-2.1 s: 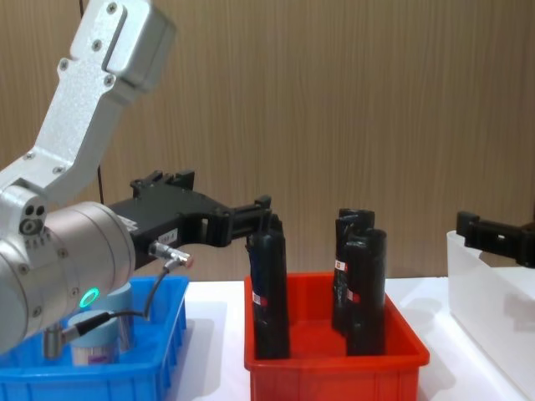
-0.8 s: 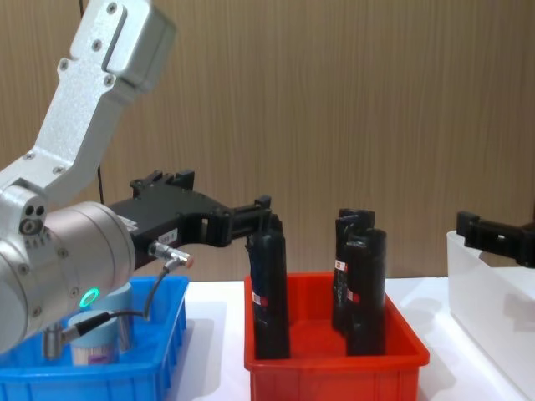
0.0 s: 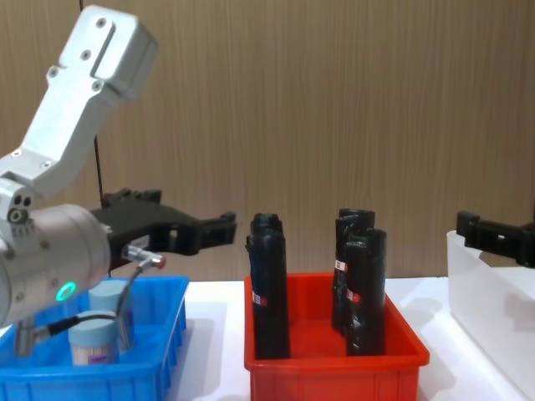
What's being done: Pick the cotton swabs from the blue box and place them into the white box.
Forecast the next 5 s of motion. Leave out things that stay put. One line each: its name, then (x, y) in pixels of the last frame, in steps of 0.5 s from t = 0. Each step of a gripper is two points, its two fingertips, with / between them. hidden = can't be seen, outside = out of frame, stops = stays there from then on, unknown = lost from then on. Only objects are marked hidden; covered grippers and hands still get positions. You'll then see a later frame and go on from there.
cotton swab jar with blue lid: (94, 345) (94, 345) (94, 345) (94, 345) (94, 345) (94, 345) (94, 345) (96, 343) (102, 331) (126, 275) (170, 220)
left gripper: (231, 228)/(155, 200) (191, 255)/(118, 231) (166, 276)/(94, 260) (137, 289)/(66, 281) (132, 298)/(63, 292) (133, 307)/(66, 302) (134, 315)/(69, 311) (131, 318)/(77, 314) (134, 309)/(89, 303) (159, 253)/(112, 246) (204, 195)/(156, 190)

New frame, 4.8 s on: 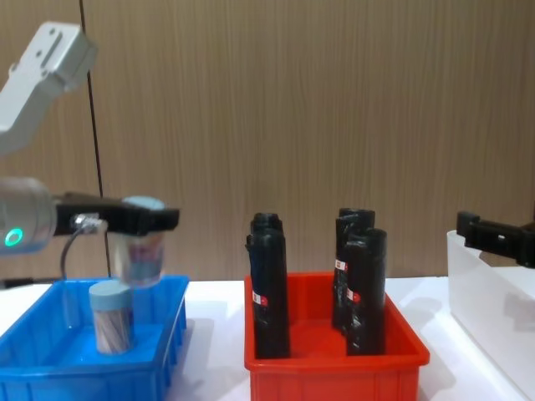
cotton swab jar with blue lid: (140, 241) (217, 189) (288, 165) (313, 163) (338, 160) (353, 158) stops
left gripper: (174, 219)/(126, 211) (248, 160)/(201, 157) (322, 133)/(276, 132) (348, 130)/(303, 129) (373, 126)/(330, 126) (389, 124)/(348, 124) stops
right gripper: (462, 225)/(533, 210) (462, 225)/(533, 210) (462, 225)/(533, 210) (457, 224)/(531, 209) (452, 223)/(527, 208) (435, 218)/(509, 202) (400, 206)/(469, 187) (376, 194)/(441, 177) (352, 191)/(414, 175) (338, 185)/(397, 170) (330, 178)/(386, 168)

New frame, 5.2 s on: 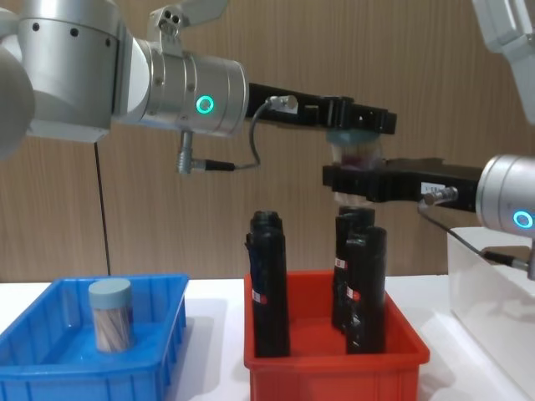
cotton swab jar with blue lid: (356, 157) (354, 151) (355, 170) (378, 182) (434, 190) (504, 194) (533, 220) hidden hidden hidden hidden
left gripper: (392, 123)/(350, 124) (397, 124)/(344, 122) (400, 123)/(337, 122) (400, 123)/(337, 122) (400, 123)/(337, 122) (400, 123)/(337, 122) (400, 123)/(337, 122) (400, 123)/(337, 122) (400, 123)/(336, 122) (386, 136)/(322, 132) (351, 168)/(286, 158)
right gripper: (328, 176)/(381, 168) (324, 168)/(369, 163) (324, 165)/(369, 160) (347, 179)/(392, 175) (404, 187)/(450, 184) (476, 189)/(517, 187) (517, 206)/(533, 203) (525, 213)/(533, 209) (528, 211)/(533, 206) (526, 212)/(533, 206) (515, 218)/(533, 209)

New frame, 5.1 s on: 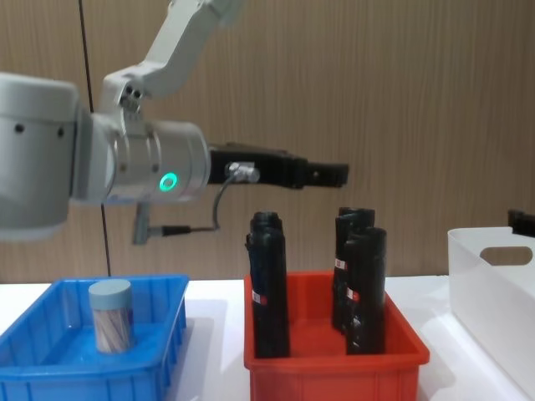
left gripper: (344, 175)/(278, 163) (309, 200)/(242, 175) (279, 211)/(204, 182) (269, 214)/(192, 182) stops
right gripper: (513, 220)/(533, 210) (495, 226)/(533, 213) (474, 226)/(533, 212) (466, 225)/(533, 211) (462, 225)/(533, 210) (460, 223)/(533, 208) (443, 221)/(512, 205) (416, 222)/(475, 206) (391, 225)/(441, 212) (368, 229)/(411, 217) (352, 235)/(394, 225)

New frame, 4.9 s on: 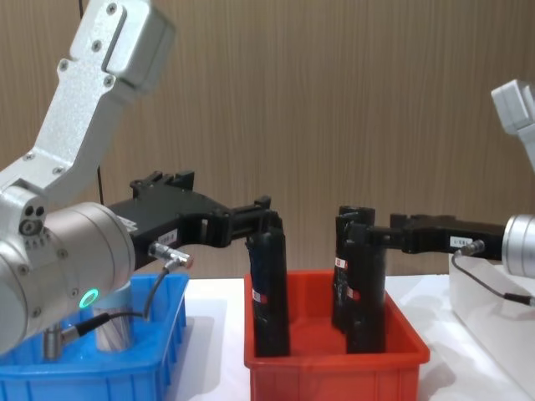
black garbage bag roll: (365, 296) (365, 296) (365, 296) (361, 288) (387, 251) (419, 206) (452, 161) (508, 163) (531, 185) hidden (533, 205)
right gripper: (353, 233)/(395, 223) (348, 241)/(386, 231) (347, 245)/(380, 236) (345, 235)/(375, 229) (372, 195)/(402, 190) (406, 148)/(436, 144) (440, 101)/(470, 98) (491, 105)/(523, 102) (528, 131)/(533, 128) outside (533, 150)/(533, 148)

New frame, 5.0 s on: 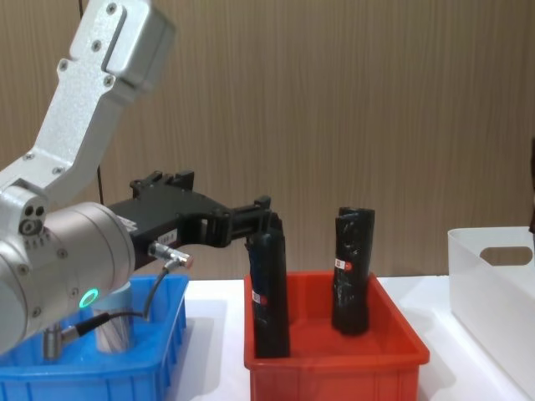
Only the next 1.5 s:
black garbage bag roll: (533, 205) (527, 224) (512, 287) (517, 287)
right gripper: (533, 150)/(533, 148) (516, 149)/(533, 147) (497, 148)/(533, 145) (492, 146)/(533, 144)

